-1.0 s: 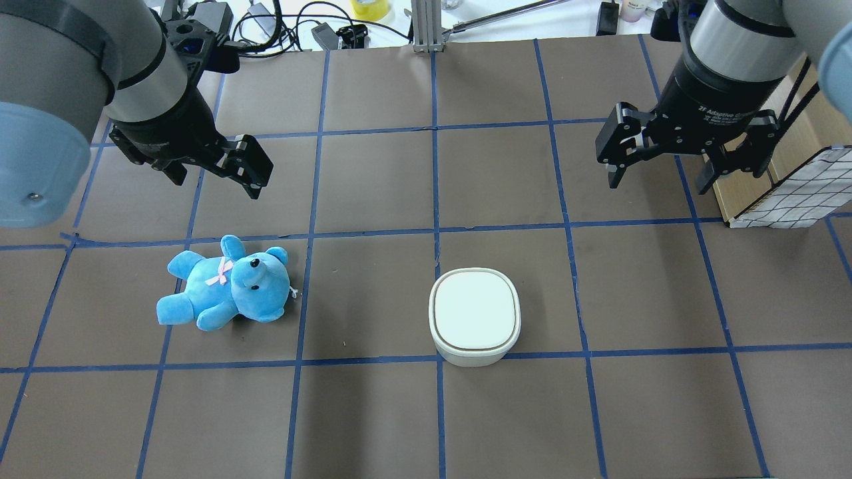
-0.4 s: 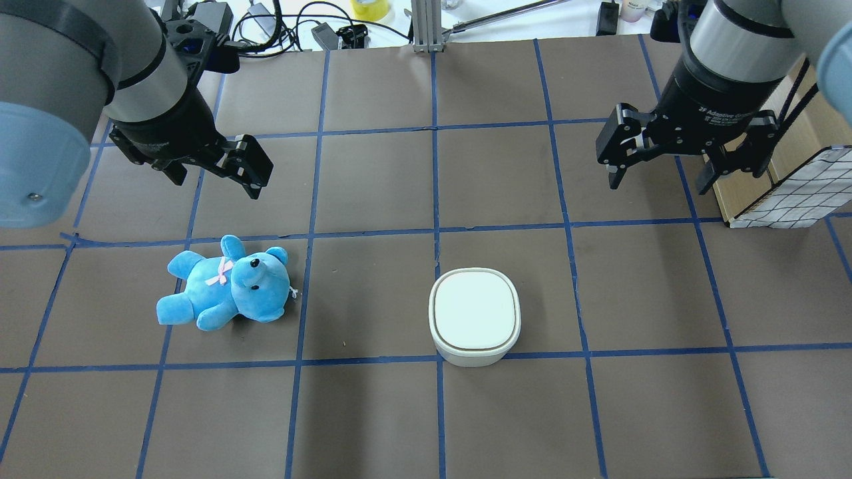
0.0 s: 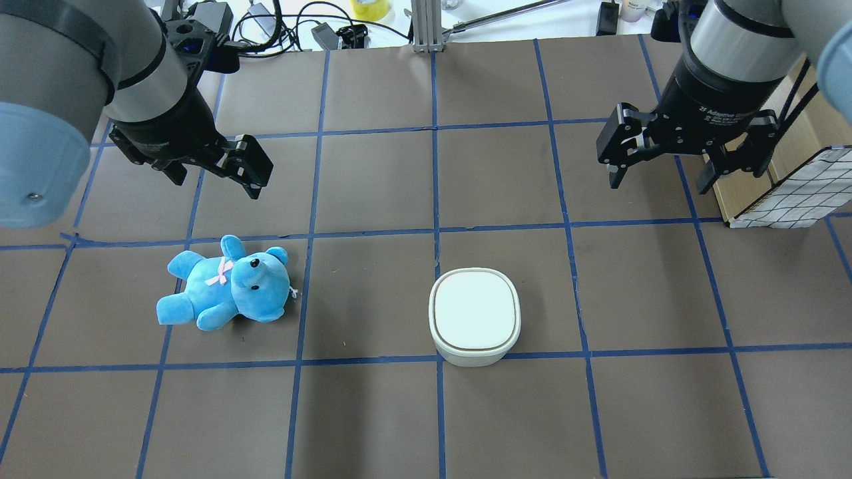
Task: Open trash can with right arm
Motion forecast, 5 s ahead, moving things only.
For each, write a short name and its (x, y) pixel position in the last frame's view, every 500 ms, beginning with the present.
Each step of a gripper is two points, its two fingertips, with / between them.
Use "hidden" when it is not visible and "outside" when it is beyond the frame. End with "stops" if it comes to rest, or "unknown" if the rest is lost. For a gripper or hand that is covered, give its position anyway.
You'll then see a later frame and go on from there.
robot's right gripper: (616, 183)/(697, 189) (616, 183)/(697, 189) (615, 185)/(696, 191) (614, 186)/(695, 193) (600, 199)/(677, 206) (589, 231)/(621, 233) (548, 258)/(561, 259) (514, 284)/(514, 284) (511, 302)/(512, 302) stops

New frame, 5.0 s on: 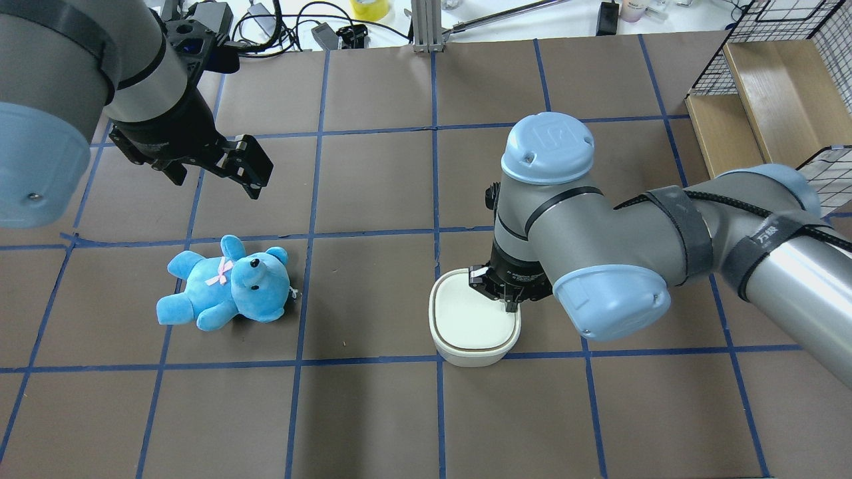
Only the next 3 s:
robot's right gripper: (510, 304)/(510, 304) (494, 270)/(500, 270) (481, 217)/(527, 221) (507, 189)/(577, 194) (565, 177)/(637, 181) (593, 178)/(668, 182) (600, 181)/(676, 186)

